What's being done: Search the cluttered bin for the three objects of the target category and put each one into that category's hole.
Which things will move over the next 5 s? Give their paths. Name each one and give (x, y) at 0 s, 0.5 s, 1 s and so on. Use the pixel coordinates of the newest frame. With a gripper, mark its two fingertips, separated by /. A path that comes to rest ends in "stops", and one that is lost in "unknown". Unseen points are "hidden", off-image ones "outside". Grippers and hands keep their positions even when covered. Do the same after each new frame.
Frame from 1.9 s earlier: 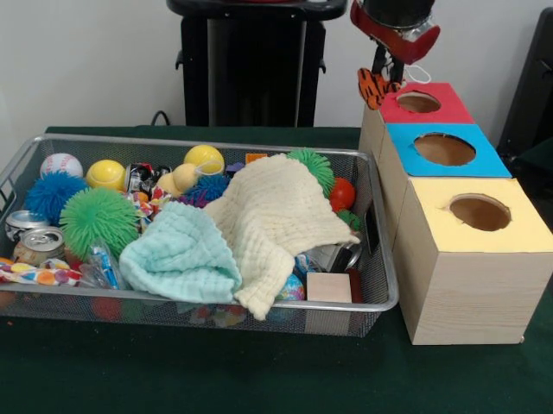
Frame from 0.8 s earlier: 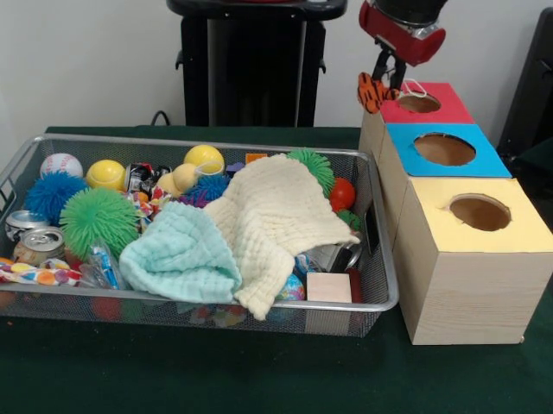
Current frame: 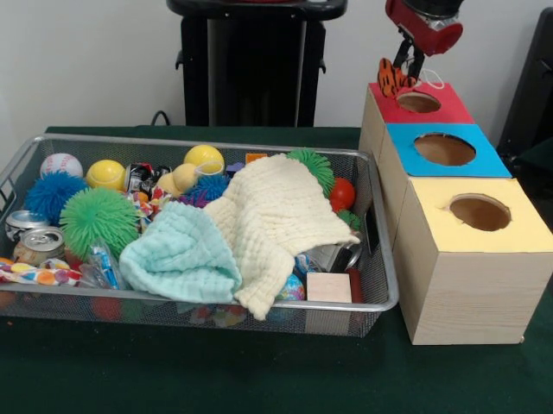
orange striped plush tiger: (397, 78) (394, 84) (400, 89) (420, 91) (447, 85) (461, 85) (437, 98) (421, 100) (416, 99) stops
gripper: (397, 78)/(394, 76) (395, 82)/(393, 80) (400, 91)/(398, 89) (418, 93)/(416, 91) (444, 86)/(442, 84) (463, 84)/(461, 82) (436, 103)/(434, 101) (417, 104)/(416, 102) (409, 105)/(408, 103) (414, 113)/(407, 95) (415, 111)/(407, 94)

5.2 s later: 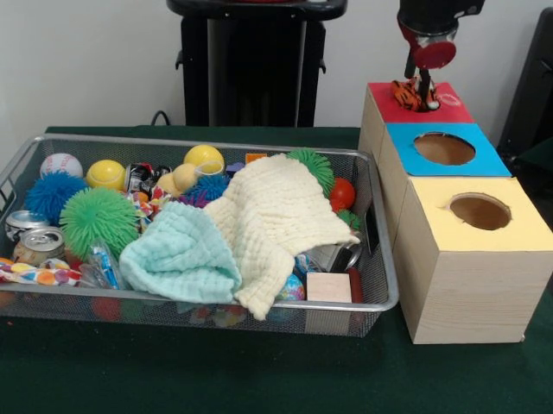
orange striped plush tiger: (416, 94) (408, 83) (406, 78) (407, 78) (407, 80) (408, 84) (412, 89) (417, 93) (419, 96) stops
gripper: (415, 101)/(406, 83) (399, 68)/(399, 68) (397, 65)/(397, 65) (398, 65)/(398, 65) (399, 66)/(399, 66) (400, 71)/(400, 71) (402, 78)/(401, 76) (405, 87)/(396, 68) (409, 81)/(399, 63) (418, 70)/(407, 53) (427, 69)/(416, 52)

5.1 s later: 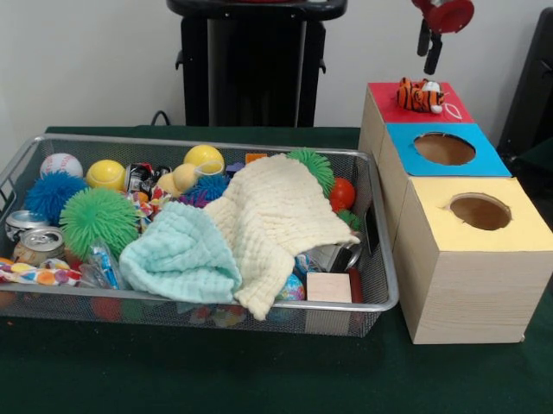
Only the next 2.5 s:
gripper: (427, 67)/(419, 55) (441, 58)/(441, 58) (435, 58)/(435, 58) (412, 69)/(412, 69) (419, 75)/(419, 75) (422, 88)/(422, 88)

